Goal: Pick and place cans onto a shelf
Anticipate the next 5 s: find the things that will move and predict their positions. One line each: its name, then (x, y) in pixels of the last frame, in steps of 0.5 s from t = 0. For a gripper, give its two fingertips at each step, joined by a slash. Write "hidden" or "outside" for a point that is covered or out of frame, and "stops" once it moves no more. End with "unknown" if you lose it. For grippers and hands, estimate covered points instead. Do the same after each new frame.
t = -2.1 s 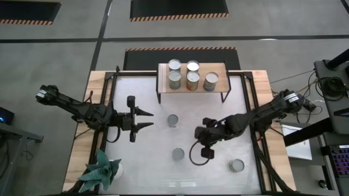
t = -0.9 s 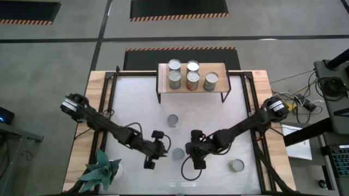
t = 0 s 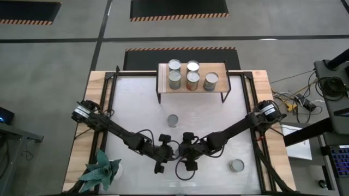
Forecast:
short silver can: (178, 155) (178, 155) (180, 154) (184, 152) (200, 113) (215, 85) (227, 64) (226, 75) (223, 79) (222, 81) (222, 82)
robot's left gripper: (174, 156)/(174, 158) (175, 156)/(174, 158) (172, 157)/(172, 159) (168, 152)/(167, 153) (165, 131)/(165, 133) (164, 118)/(164, 120) (161, 116)/(161, 118) stops
robot's right gripper: (180, 161)/(179, 147) (180, 159)/(179, 148) (181, 161)/(180, 148) (183, 158)/(182, 147) (198, 118)/(201, 107) (213, 70)/(221, 63) (222, 65)/(230, 60) (223, 75)/(231, 71) (217, 78)/(224, 73) (217, 82)/(224, 76) (218, 80)/(226, 73)

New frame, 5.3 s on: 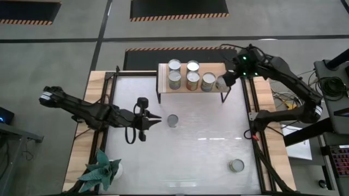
short can with pinkish label: (173, 121) (173, 121) (173, 121) hidden hidden hidden hidden hidden hidden (181, 115) (191, 100)
robot's left gripper: (161, 118)/(161, 119) (164, 124)/(163, 126) (160, 121)/(160, 123) (155, 122)/(155, 124) stops
robot's right gripper: (222, 77)/(232, 71) (211, 102)/(216, 94) (192, 123)/(197, 113) (175, 126)/(182, 116) (169, 122)/(177, 113) (169, 122)/(177, 114) (168, 122)/(176, 114) (168, 123)/(177, 115) (169, 122)/(176, 116) (175, 125)/(181, 117) (194, 84)/(201, 77)

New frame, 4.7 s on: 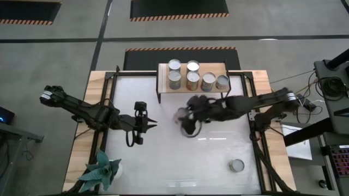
short can with pinkish label: (181, 115) (197, 92) (215, 69) (220, 66) (220, 69) stops
robot's right gripper: (179, 118)/(185, 109) (205, 68)/(214, 61) (216, 62)/(224, 57) (214, 67)/(223, 62) (215, 69)/(223, 65) (215, 71)/(225, 66) (215, 72)/(225, 66) (208, 128)/(215, 120) (218, 164)/(227, 156) (230, 166)/(242, 161) (232, 168)/(244, 163)

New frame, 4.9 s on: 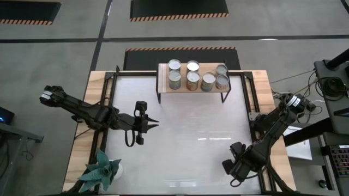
can with yellowish label: hidden hidden hidden hidden hidden (200, 134) (203, 114) (210, 80) (215, 54) (216, 60) (216, 64)
robot's right gripper: (232, 168)/(245, 163) (232, 168)/(244, 163) (232, 168)/(244, 163) (233, 169)/(244, 164) (234, 167)/(244, 164) (210, 153)/(219, 148) (194, 105)/(202, 97) (209, 56)/(219, 50) (210, 57)/(218, 51) (212, 64)/(220, 58) (211, 66)/(219, 59)

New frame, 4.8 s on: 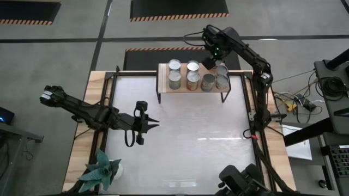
robot's right gripper: (212, 65)/(220, 58) (211, 67)/(219, 59) (210, 62)/(219, 54) (212, 57)/(217, 54) (216, 62)/(216, 62) (218, 61)/(218, 61) (218, 61)/(219, 61) (219, 61)/(219, 61) (219, 61)/(219, 61) (219, 61)/(220, 61) (220, 57)/(220, 57)

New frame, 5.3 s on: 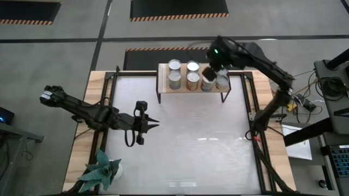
robot's left gripper: (159, 122)/(159, 124) (159, 122)/(159, 124) (160, 122)/(160, 124) (160, 122)/(160, 124) (160, 122)/(160, 124) (160, 122)/(160, 124) (160, 122)/(160, 124) (158, 124)/(157, 126) (147, 124)/(147, 126) (137, 120)/(137, 121) (134, 118)/(134, 119)
robot's right gripper: (211, 63)/(212, 63) (217, 83)/(217, 83) (225, 83)/(225, 82) (225, 82)/(225, 81) (224, 76)/(225, 75) (230, 70)/(230, 70) (227, 70)/(227, 69) (225, 71)/(225, 71) (224, 99)/(224, 99) (223, 107)/(223, 106) (220, 111)/(220, 111)

